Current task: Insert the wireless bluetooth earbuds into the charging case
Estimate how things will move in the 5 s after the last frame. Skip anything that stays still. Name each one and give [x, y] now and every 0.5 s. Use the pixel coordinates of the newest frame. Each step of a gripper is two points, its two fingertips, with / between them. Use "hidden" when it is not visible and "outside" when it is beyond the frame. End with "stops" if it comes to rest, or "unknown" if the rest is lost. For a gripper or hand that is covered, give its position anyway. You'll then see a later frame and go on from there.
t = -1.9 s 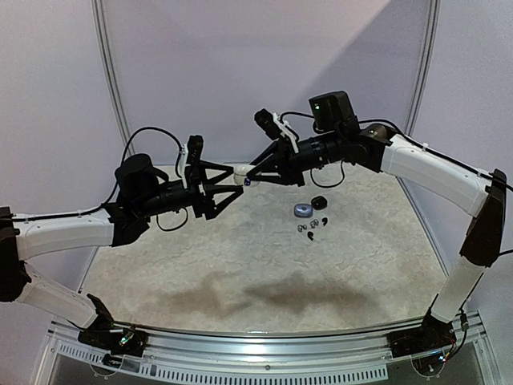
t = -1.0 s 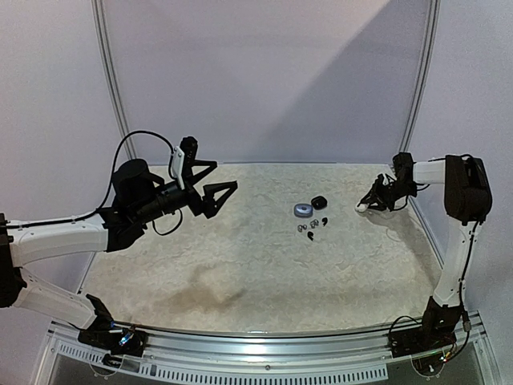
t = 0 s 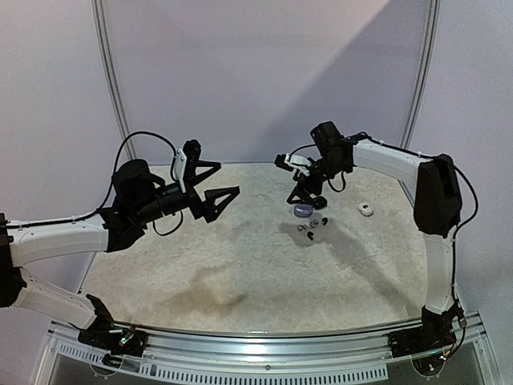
purple charging case: [303, 210] [303, 210] [303, 210] [299, 209] [250, 170] [237, 178] [236, 179] [237, 185] [239, 190] stops
robot's left gripper: [219, 166]/[238, 190] [220, 167]/[239, 192] [221, 167]/[239, 193] [220, 169]/[239, 190] [225, 179]/[237, 192] [226, 181]/[234, 188] [229, 182]/[233, 186] [233, 189]/[236, 198] [234, 191]/[237, 200] [234, 191]/[237, 203] [234, 195]/[238, 207]
robot's right gripper: [290, 201]/[296, 179] [298, 216]/[303, 197] [302, 216]/[305, 204] [299, 215]/[301, 204] [249, 179]/[251, 159] [235, 190]/[236, 170] [234, 197]/[235, 163] [253, 198]/[246, 164] [246, 201]/[244, 193] [246, 204]/[244, 195] [247, 200]/[245, 191]

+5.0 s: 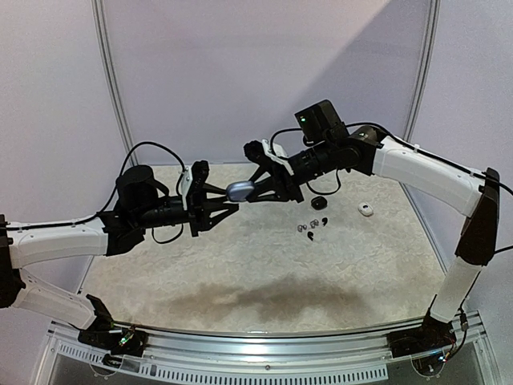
purple charging case: [240, 191] [241, 192] [244, 193] [244, 192] [246, 194] [242, 198] [239, 201] [236, 204] stops
robot's left gripper: [234, 195]/[238, 207] [237, 194]/[241, 206] [240, 196]/[243, 205] [240, 192]/[243, 203] [242, 199]/[244, 210] [239, 205]/[242, 213] [233, 210]/[237, 216] [231, 214]/[235, 220] stops
robot's right gripper: [247, 200]/[245, 191] [247, 202]/[245, 192] [248, 206]/[245, 185] [247, 201]/[246, 179] [244, 192]/[245, 171] [241, 183]/[243, 162] [283, 144]/[290, 138] [298, 200]/[304, 194] [307, 216]/[310, 212] [312, 222]/[315, 219] [315, 228]/[318, 225]

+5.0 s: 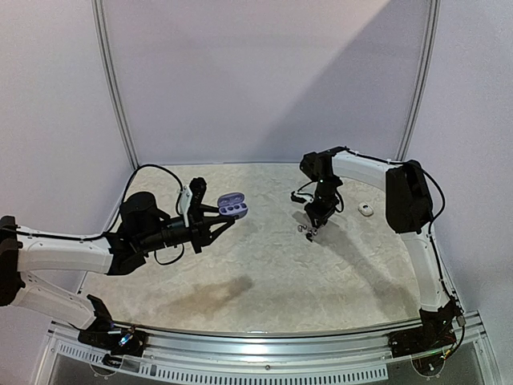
silver-purple clip earbud: [313, 232] [310, 233] [309, 233] [309, 233] [309, 233] [309, 234] [306, 217] [300, 187] [253, 191] [243, 214] [244, 216]
robot's right gripper: [314, 228]/[318, 225] [313, 226]/[318, 223] [307, 221]/[315, 216] [306, 224]/[311, 220] [308, 226]/[314, 223] [308, 230]/[311, 229] [308, 232]/[309, 232] [312, 199]/[312, 199] [253, 189]/[253, 189] [246, 212]/[246, 211] [246, 215]/[245, 211]

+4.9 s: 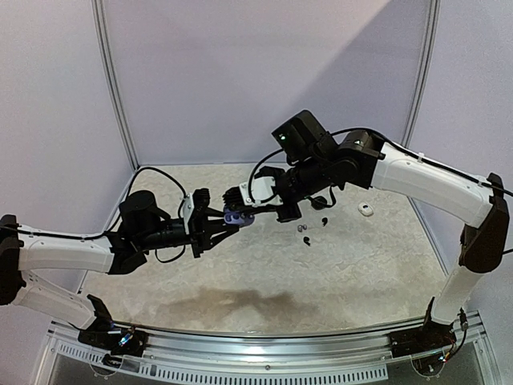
robot's right gripper: [247, 213]/[246, 212] [249, 224]/[244, 207] [287, 142]/[286, 123] [283, 211]/[286, 207] [294, 220]/[295, 218] [300, 221]/[302, 218] [301, 225]/[303, 223] [302, 227]/[304, 224] [301, 228]/[304, 223] [301, 229]/[305, 225] [299, 225]/[302, 221]

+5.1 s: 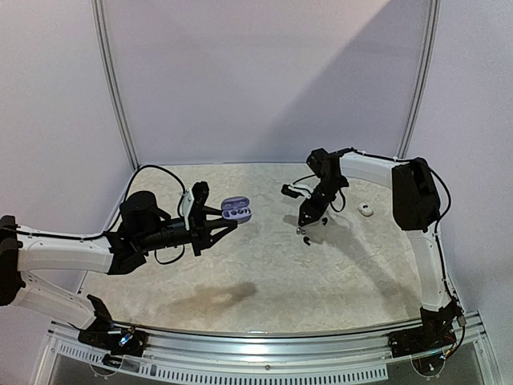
robot's right gripper: [299, 225]/[302, 221] [299, 229]/[302, 225] [298, 234]/[301, 230] [299, 237]/[301, 233] [299, 236]/[300, 234] [299, 224]/[302, 222] [306, 227]/[310, 226] [307, 232]/[314, 231] [307, 235]/[315, 233] [304, 232]/[315, 225] [304, 225]/[306, 213]

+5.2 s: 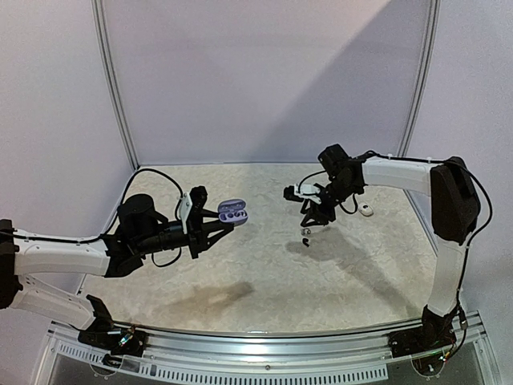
silver-purple clip earbud: [305, 232] [305, 233] [305, 232] [297, 215] [260, 163] [236, 210] [235, 215] stops
robot's right gripper: [302, 226]/[302, 213] [305, 235]/[304, 226] [306, 231]/[306, 229] [304, 218]/[304, 218] [259, 166]/[259, 165] [239, 210]/[239, 209] [235, 219]/[235, 219] [237, 223]/[235, 218] [237, 226]/[235, 217] [233, 221]/[230, 211] [231, 217]/[230, 215]

